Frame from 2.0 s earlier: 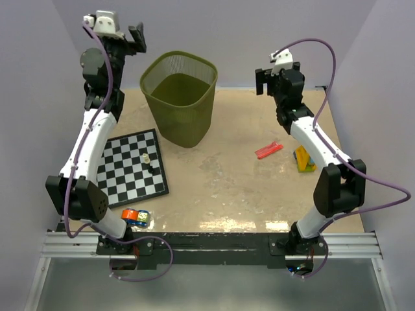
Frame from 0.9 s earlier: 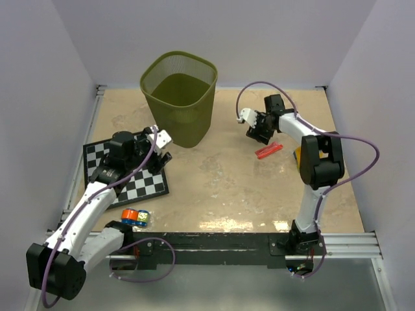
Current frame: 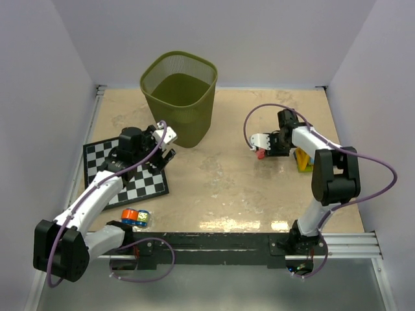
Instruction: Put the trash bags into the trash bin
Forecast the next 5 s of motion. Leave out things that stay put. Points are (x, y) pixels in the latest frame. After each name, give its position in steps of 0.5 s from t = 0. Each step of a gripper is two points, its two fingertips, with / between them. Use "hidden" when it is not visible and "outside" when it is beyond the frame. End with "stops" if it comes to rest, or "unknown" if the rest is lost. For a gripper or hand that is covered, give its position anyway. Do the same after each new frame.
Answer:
red trash bag: (268, 150) (268, 150) (233, 127) (226, 136) (227, 138) (227, 139) (224, 144) (229, 140) (235, 124) (224, 154) (231, 156)
red trash bag roll: (268, 150) (268, 150) (233, 127) (228, 137) (229, 139) (230, 140) (227, 144) (232, 140) (234, 128) (215, 167) (231, 176)
robot's left gripper: (160, 141)/(173, 156) (161, 141)/(173, 155) (171, 143)/(184, 156) (201, 137)/(212, 157) (214, 128)/(222, 148) (226, 140)/(227, 143) (224, 148)/(224, 148) (219, 168)/(219, 168) (229, 134)/(229, 134) (222, 161)/(222, 161) (230, 110)/(230, 110)
robot's right gripper: (278, 154)/(277, 144) (274, 154)/(274, 154) (239, 131)/(239, 131) (233, 143)/(233, 143) (234, 144)/(234, 144) (235, 144)/(235, 144) (249, 137)/(258, 121) (259, 119)/(278, 107) (272, 111)/(296, 105) (274, 116)/(297, 109) (274, 114)/(298, 108)

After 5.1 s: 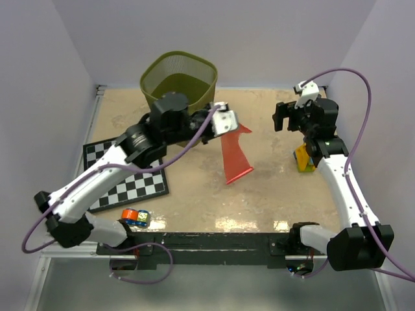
red trash bag: (235, 153) (239, 104) (218, 92) (208, 85) (211, 78) (214, 70) (204, 74) (185, 78) (191, 75) (187, 77) (185, 76)
red trash bag roll: (240, 176) (218, 162) (200, 161) (197, 158) (204, 150) (211, 141) (203, 148) (183, 151) (192, 145) (190, 148) (187, 148)
robot's left gripper: (233, 119)/(233, 119) (227, 91)/(227, 91) (221, 23)/(221, 23) (206, 10)/(206, 10) outside outside outside outside outside outside outside
robot's right gripper: (274, 116)/(298, 110) (274, 116)/(297, 111) (272, 118)/(294, 112) (243, 140)/(254, 119) (226, 136)/(232, 113) (217, 143)/(219, 120) (215, 135)/(217, 127) (214, 141)/(217, 121) (203, 143)/(204, 123) (199, 136)/(199, 129) (200, 143)/(199, 134)

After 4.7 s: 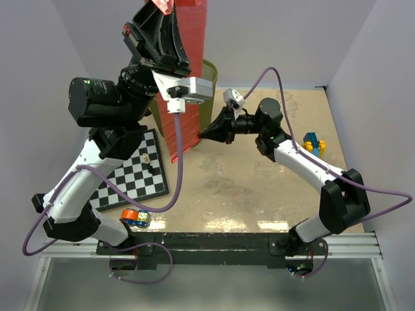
red trash bag: (183, 78) (185, 74) (184, 73) (180, 80) (177, 122) (201, 176) (202, 173) (203, 172) (204, 169) (204, 165) (204, 164)
red trash bag roll: (186, 150) (187, 148) (184, 145) (188, 140) (210, 140) (236, 163) (236, 163) (236, 162) (236, 158) (236, 155) (236, 154)
robot's left gripper: outside outside outside outside (147, 109)/(149, 111) (167, 150)/(176, 169) (217, 152)/(225, 173) (224, 149)/(232, 165) (232, 151)/(237, 162) (235, 151)/(238, 159) (236, 148)/(238, 153)
robot's right gripper: (199, 135)/(199, 135) (200, 144)/(199, 131) (195, 145)/(194, 134) (194, 142)/(194, 142) (219, 145)/(219, 145) (240, 163)/(240, 163) stops

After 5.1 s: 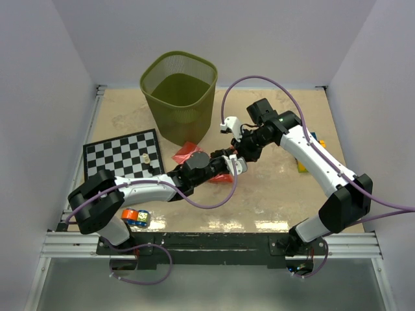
red trash bag: (204, 164) (203, 165) (205, 166) (204, 166) (200, 165) (197, 159) (195, 155) (196, 157) (197, 154) (205, 123) (206, 96)
red trash bag roll: (236, 154) (238, 156) (238, 153) (235, 149) (235, 149) (260, 143) (270, 126) (277, 107) (291, 125) (291, 125) hidden
yellow and blue block toy: (306, 157) (306, 157) (306, 157) (306, 157) (306, 157) (308, 156) (311, 155) stops
robot's left gripper: (237, 148)/(239, 154) (240, 154)/(240, 154) (233, 146)/(233, 146) (223, 145)/(223, 145) (220, 142)/(220, 142) (221, 140)/(221, 140) (201, 124)/(201, 124) (206, 138)/(206, 138) (207, 136)/(207, 136) (215, 82)/(215, 82) (211, 30)/(211, 30)
robot's right gripper: (240, 161)/(240, 161) (241, 161)/(241, 161) (246, 155)/(246, 155) (242, 150)/(242, 150) (236, 151)/(236, 151) (226, 150)/(226, 149) (271, 139)/(271, 139) (283, 106)/(283, 106) (272, 109)/(292, 102) (252, 127)/(264, 108) (225, 134)/(234, 111)

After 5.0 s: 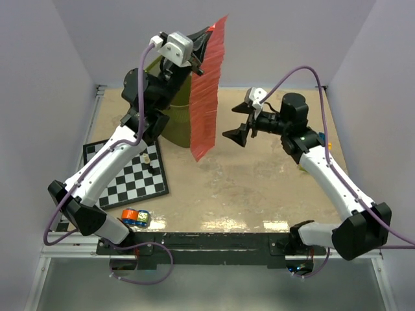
red trash bag: (206, 93) (195, 68) (195, 65) (195, 67) (211, 95) (234, 135) (234, 160) (245, 162) (245, 163) (237, 160) (233, 159)
robot's left gripper: (210, 28)/(210, 28) outside outside outside (199, 26)/(199, 26) (220, 69)/(234, 85) (189, 97)/(200, 123) (226, 140)/(223, 160) (229, 146)/(229, 146) (225, 142)/(225, 142) (218, 138)/(218, 138)
robot's right gripper: (223, 133)/(232, 110) (202, 124)/(208, 103) (193, 123)/(196, 99) (192, 116)/(192, 113) (216, 143)/(216, 143) (239, 165)/(239, 165) (239, 152)/(239, 152) (239, 152)/(239, 152) (240, 155)/(240, 155) (252, 138)/(263, 129) (247, 145)/(254, 121)

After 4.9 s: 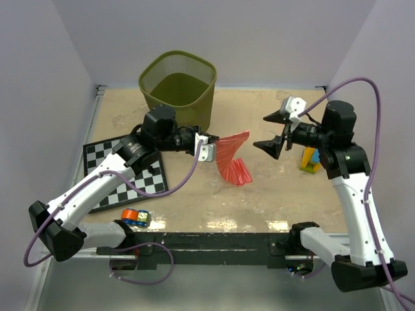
red trash bag: (233, 159) (232, 158) (232, 157) (233, 155) (234, 156) (236, 157) (236, 159) (239, 153) (238, 148) (236, 155) (234, 160)
robot's left gripper: (219, 138)/(219, 138) (216, 136)/(216, 136) (217, 131)/(217, 131) (218, 127)/(218, 130) (222, 131)/(222, 131) (232, 127)/(232, 127) (231, 118)/(231, 118) (235, 119)/(235, 119) (231, 125)/(231, 125) (231, 127)/(231, 127) (228, 134)/(228, 134)
robot's right gripper: (253, 142)/(262, 118) (236, 142)/(239, 128) (233, 133)/(233, 133) (235, 130)/(235, 130) (234, 130)/(234, 130) (228, 130)/(229, 130) (225, 131)/(225, 131) (228, 131)/(228, 130) (231, 123)/(231, 123) (227, 126)/(227, 126) (226, 131)/(226, 130)

